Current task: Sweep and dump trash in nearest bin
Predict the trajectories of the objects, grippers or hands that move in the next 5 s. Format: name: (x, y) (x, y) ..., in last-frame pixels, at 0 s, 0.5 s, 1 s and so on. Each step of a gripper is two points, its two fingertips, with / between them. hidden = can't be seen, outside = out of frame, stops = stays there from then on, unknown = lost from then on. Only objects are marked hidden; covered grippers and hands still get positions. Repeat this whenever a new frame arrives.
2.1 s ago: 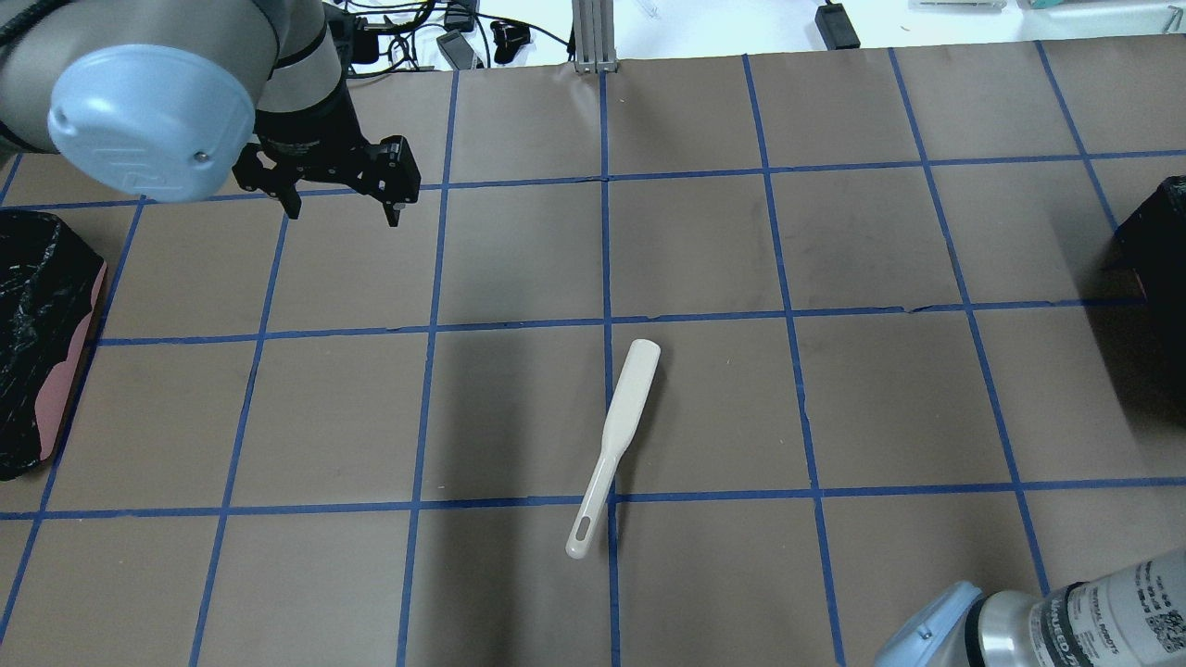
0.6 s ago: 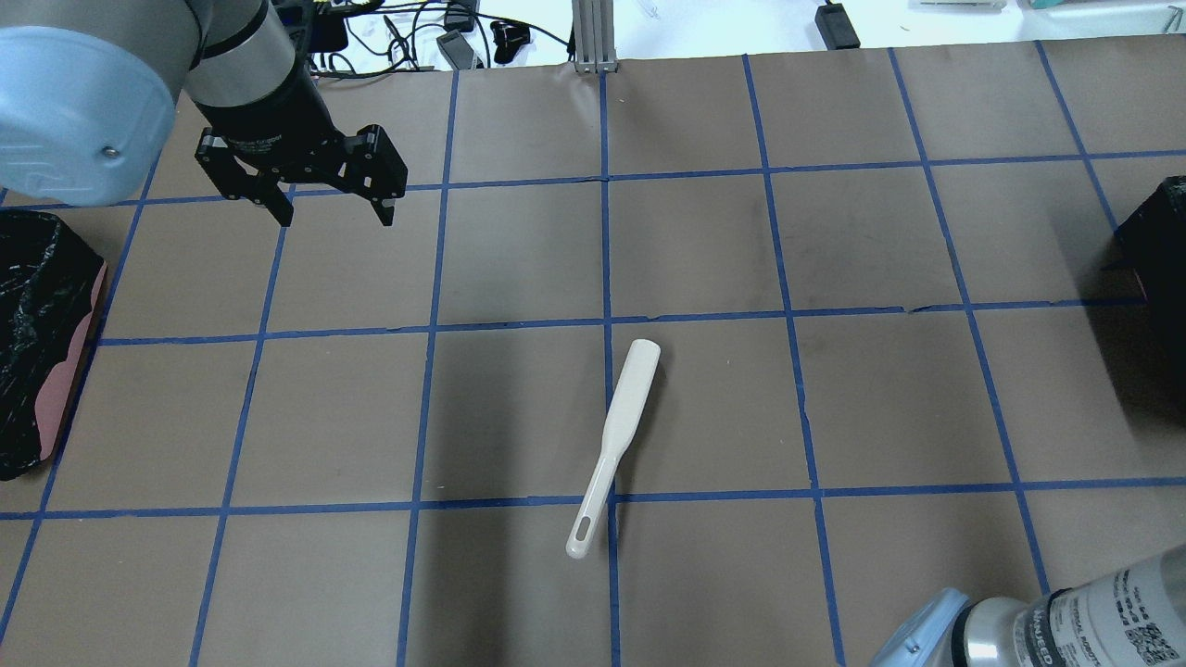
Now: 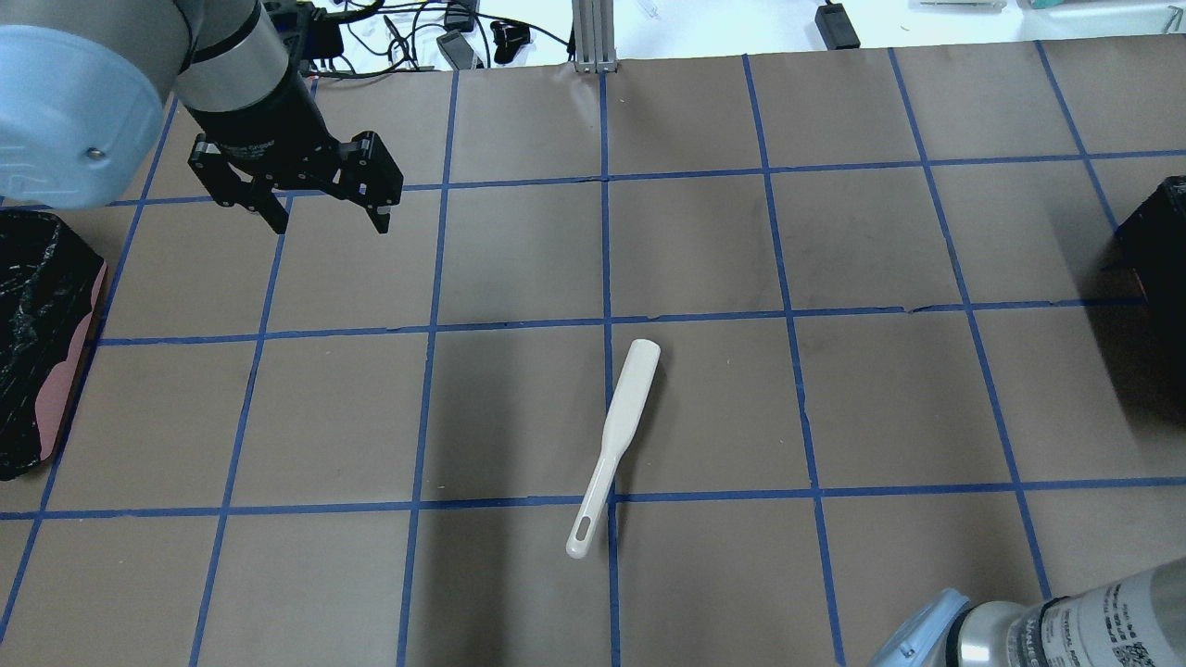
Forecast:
white dustpan: hidden hidden hidden (1123, 37) (983, 17) (815, 36) (722, 96) (677, 156) (631, 216) (612, 235) (605, 228)
robot's left gripper: (286, 226)/(380, 226) (266, 216)/(359, 218) (263, 223)/(356, 226) (260, 224)/(353, 227) (249, 225)/(342, 228) (249, 230)/(342, 233) (253, 230)/(346, 232) (254, 234)/(347, 236) (252, 237)/(345, 240) stops
robot's right gripper: outside outside outside outside (1101, 22)/outside (886, 81)/(911, 68) (720, 178)/(746, 178) (637, 251)/(663, 253) (613, 285)/(639, 285) stops

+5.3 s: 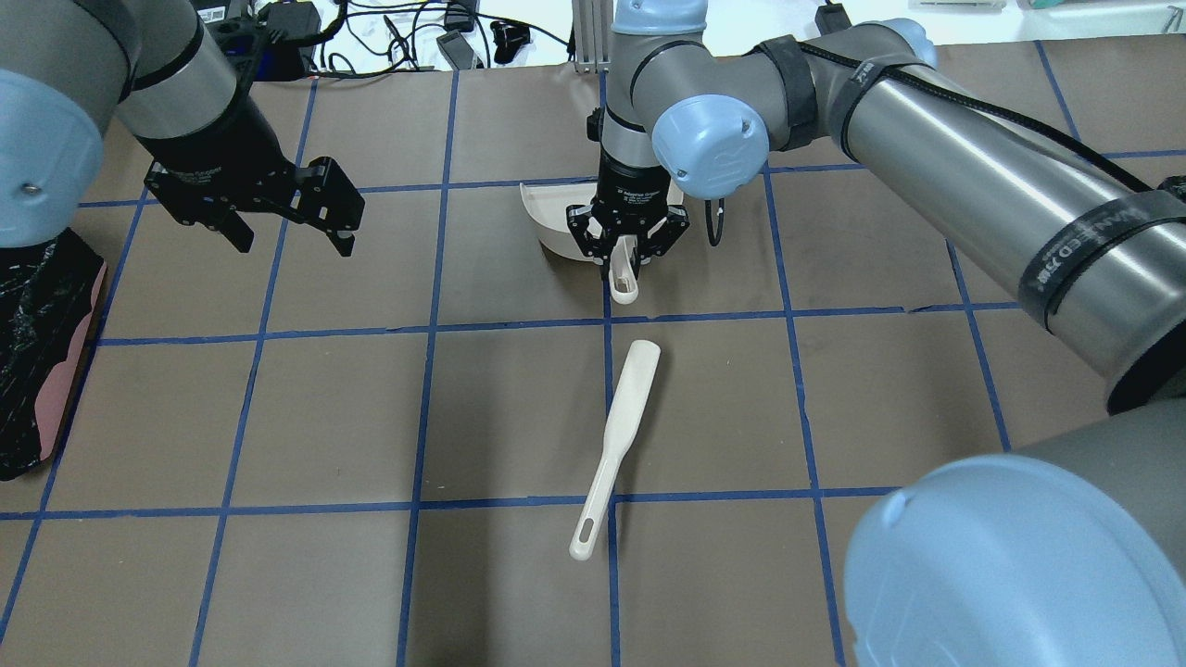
robot's right gripper: (607, 281)/(632, 280) (610, 280)/(634, 280) (608, 280)/(633, 280) (608, 283)/(633, 285) (601, 287)/(641, 288) (591, 254)/(664, 253) (669, 190)/(754, 188) (819, 147)/(916, 146) (855, 191)/(959, 188) (846, 234)/(949, 238) (847, 235)/(950, 242)

